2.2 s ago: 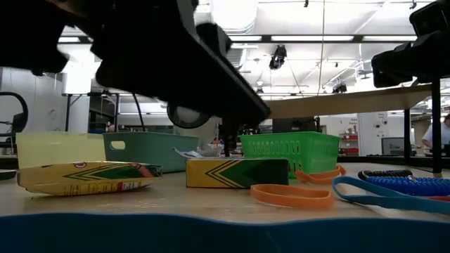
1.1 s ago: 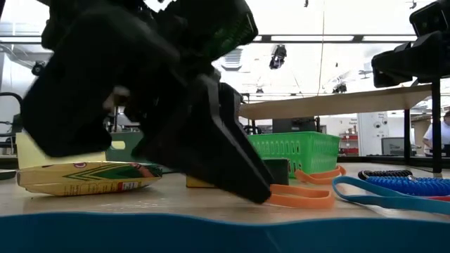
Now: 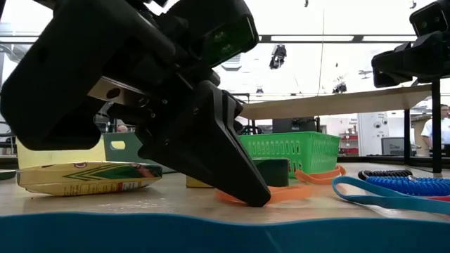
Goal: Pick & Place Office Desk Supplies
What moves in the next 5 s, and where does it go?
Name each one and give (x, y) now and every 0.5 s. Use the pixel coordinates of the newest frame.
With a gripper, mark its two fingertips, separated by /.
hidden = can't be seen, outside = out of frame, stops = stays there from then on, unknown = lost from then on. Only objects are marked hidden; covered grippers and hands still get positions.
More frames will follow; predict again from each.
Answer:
orange rubber band: (264, 195) (271, 175) (281, 87) (279, 91) (280, 122) (281, 140) hidden hidden hidden hidden hidden
robot's left gripper: (260, 206)/(259, 207) (276, 157)/(276, 157) (288, 55)/(288, 55) (286, 77)/(286, 77) (285, 110)/(285, 110) (280, 133)/(281, 132) (279, 130)/(286, 128) (280, 69)/(287, 62) (219, 43)/(215, 16) (72, 10)/outside (74, 115)/(19, 81)

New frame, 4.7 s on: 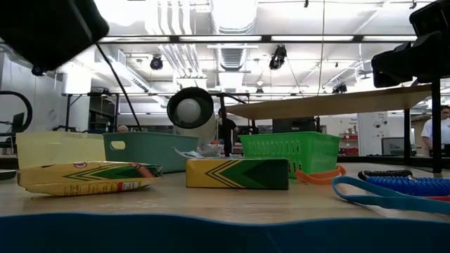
large blue rubber band: (225, 238) (225, 238) (225, 237) (225, 234) (225, 229) (225, 224) (240, 199) (259, 151) (266, 112) (304, 72) (283, 98)
robot's left gripper: (81, 47)/outside (70, 110)/(10, 71) (28, 222)/outside (19, 244)/outside (15, 239)/outside (12, 235)/(10, 235) (62, 190)/(61, 190) (194, 49)/(194, 48) (267, 48)/(267, 48) (285, 30)/(285, 30) (277, 60)/(277, 60)

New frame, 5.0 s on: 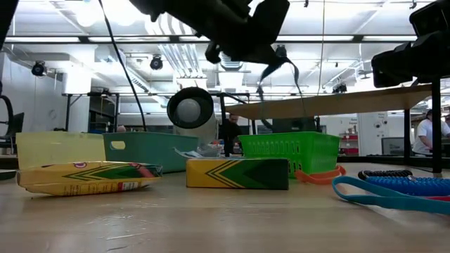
large blue rubber band: (283, 98) (285, 121) (287, 131) (291, 137) (295, 141) hidden hidden hidden hidden hidden hidden
robot's left gripper: (277, 60)/(277, 60) (271, 95)/(271, 95) (263, 117)/(263, 117) (278, 126)/(278, 126) (280, 132)/(281, 131) (281, 127)/(290, 122) (294, 83)/(302, 75) (289, 40)/(301, 26) outside outside (184, 35)/(178, 27)

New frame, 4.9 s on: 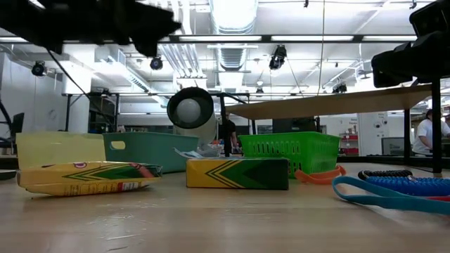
robot's left gripper: (181, 26)/(172, 16) (181, 22)/(174, 13) (148, 8)/(137, 1) outside (116, 10)/(104, 1) (115, 17)/(102, 9) (115, 20)/(102, 12) stops
robot's right gripper: (373, 65)/(372, 65) (372, 65)/(372, 65) (372, 65)/(372, 65) (372, 65)/(372, 65) (372, 65)/(372, 65) (372, 65)/(372, 65) (372, 65)/(372, 65) (372, 65)/(372, 65) (372, 64)/(372, 64) (372, 64)/(372, 64) (361, 60)/(361, 60)

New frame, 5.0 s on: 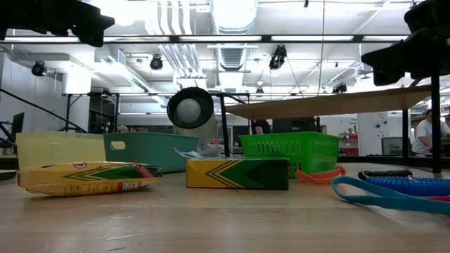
orange rubber band: (320, 176) (320, 176) (320, 176) (320, 176) (320, 176) (320, 176) (320, 176) (322, 176) (313, 135) (304, 94) (294, 72)
robot's left gripper: (114, 22)/(101, 14) (114, 25)/(101, 17) (109, 42)/(94, 35) (104, 54)/(88, 48) stops
robot's right gripper: (361, 60)/(361, 60) (344, 38)/(343, 39) (313, 35)/(305, 42) (321, 58)/(313, 65) (354, 126)/(340, 127) (344, 166)/(332, 162) (345, 183)/(334, 177) (339, 181)/(333, 178) (333, 177)/(333, 177) (321, 106)/(321, 106) (296, 59)/(296, 59)

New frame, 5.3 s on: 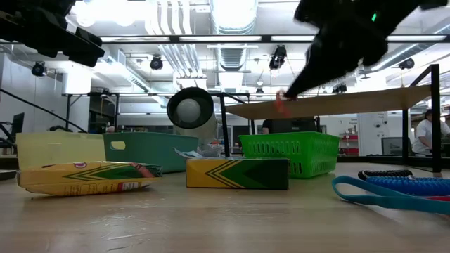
robot's right gripper: (286, 100)/(286, 100) (287, 143)/(287, 143) (283, 135)/(283, 132) (298, 90)/(296, 90) (431, 59)/(428, 70) outside outside outside outside outside outside

